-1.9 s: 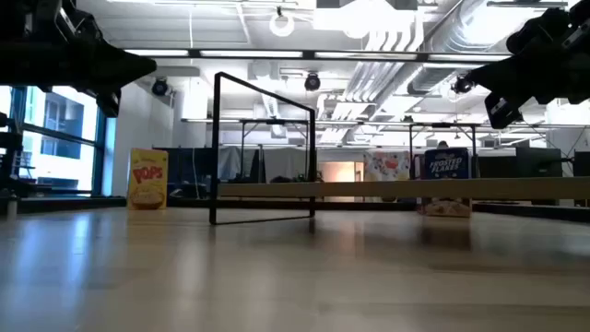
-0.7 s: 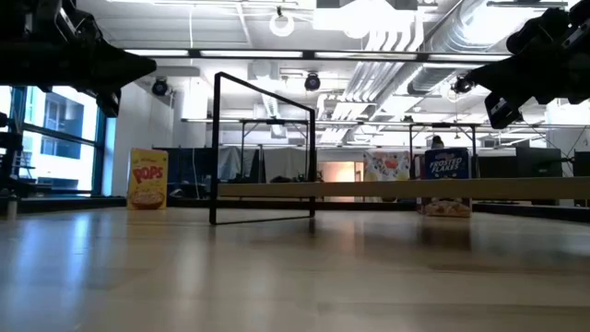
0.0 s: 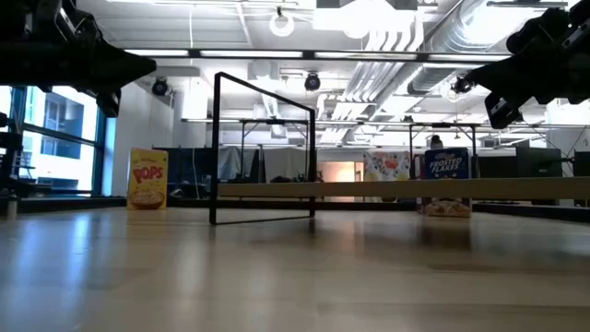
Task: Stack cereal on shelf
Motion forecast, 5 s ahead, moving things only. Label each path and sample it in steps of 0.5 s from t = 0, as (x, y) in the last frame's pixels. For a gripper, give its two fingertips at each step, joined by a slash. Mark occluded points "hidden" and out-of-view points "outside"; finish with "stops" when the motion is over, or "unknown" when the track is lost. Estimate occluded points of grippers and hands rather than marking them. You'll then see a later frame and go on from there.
yellow Pops cereal box: (147, 179) (147, 179) (147, 179) (147, 179) (147, 179) (147, 179) (147, 179) (147, 179) (155, 168) (200, 100) (277, 4)
robot's left gripper: (160, 52)/(160, 52) (146, 10)/(146, 10) (156, 80)/(170, 72) (159, 116)/(175, 113) (148, 128)/(158, 128) (145, 133)/(156, 134) (144, 148)/(156, 148) (141, 160)/(150, 160) (142, 158)/(148, 158) (197, 86)/(203, 82) outside

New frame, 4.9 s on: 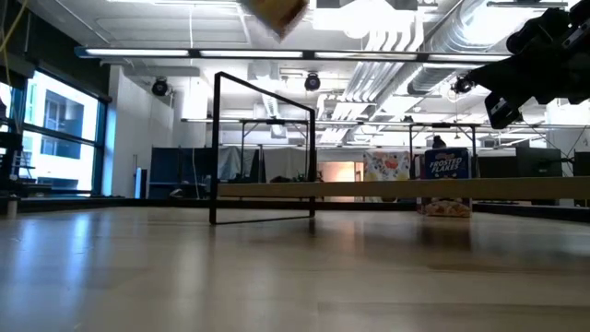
yellow Pops cereal box: (271, 3) (301, 7) (331, 80) (346, 126) (341, 132) (337, 137) (332, 138) (328, 138) (333, 139) (337, 140) (337, 140)
robot's left gripper: outside outside (338, 49)/(330, 46) (339, 105)/(331, 107) (331, 109)/(322, 112) (330, 114)/(320, 117) (333, 114)/(317, 119) (335, 109)/(317, 116) (333, 106)/(317, 114) (344, 89)/(329, 98) (355, 36)/(347, 44)

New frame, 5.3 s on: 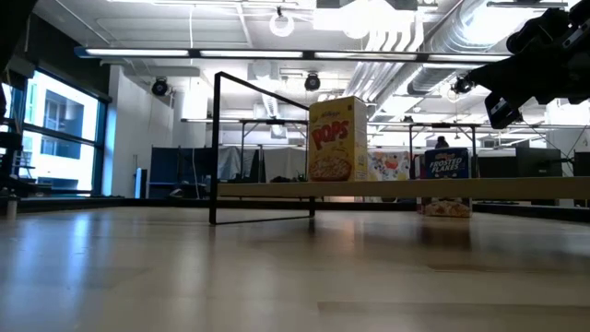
robot's right gripper: (471, 76)/(471, 76) (471, 78)/(471, 78) (471, 79)/(471, 79) (459, 58)/(459, 58) outside outside outside outside outside outside outside

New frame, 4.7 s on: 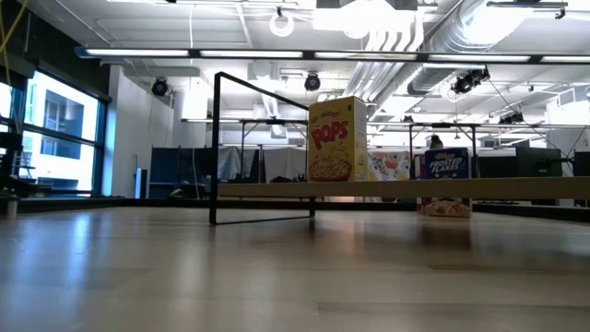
yellow Pops cereal box: hidden hidden hidden hidden hidden hidden hidden hidden (346, 125) (340, 127) (331, 131)
robot's right gripper: outside outside outside outside outside outside outside outside/(384, 3) (353, 100)/(361, 106) (342, 113)/(350, 117) (334, 111)/(348, 117)

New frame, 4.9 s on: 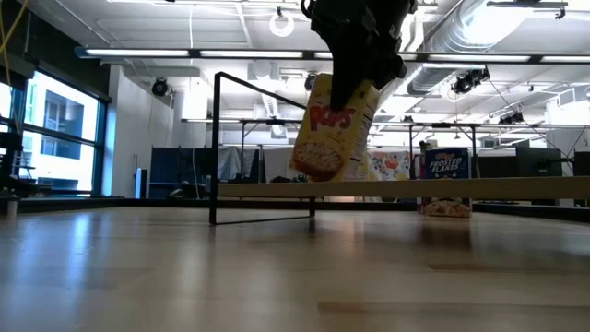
yellow Pops cereal box: (334, 130) (318, 133) (309, 135) stops
robot's right gripper: (336, 111)/(349, 117) (343, 109)/(356, 118) (452, 51)/(447, 64) (437, 50)/(450, 75) (424, 8)/(430, 30) (424, 52)/(440, 61) (432, 116)/(442, 119) (434, 124)/(448, 128) (436, 147)/(449, 149) (441, 170)/(452, 170) (446, 171)/(453, 171)

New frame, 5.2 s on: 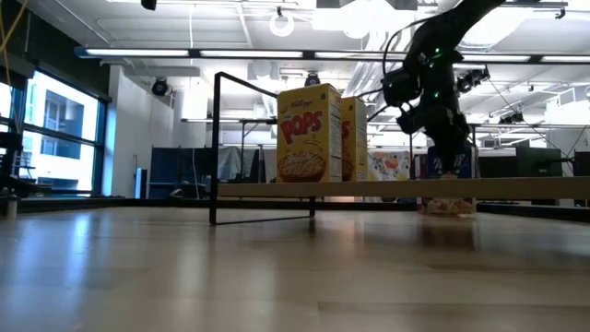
blue Frosted Flakes box: (450, 180) (454, 95) (446, 66) (426, 107) (414, 125) (407, 130) stops
robot's right gripper: (450, 167)/(455, 168) (464, 70)/(467, 82) (445, 44)/(453, 54) (424, 102)/(431, 105) (411, 114)/(418, 117) (408, 113)/(415, 117) (402, 112)/(413, 119) (405, 63)/(414, 77) (446, 37)/(457, 55) outside/(397, 17) outside/(394, 13)

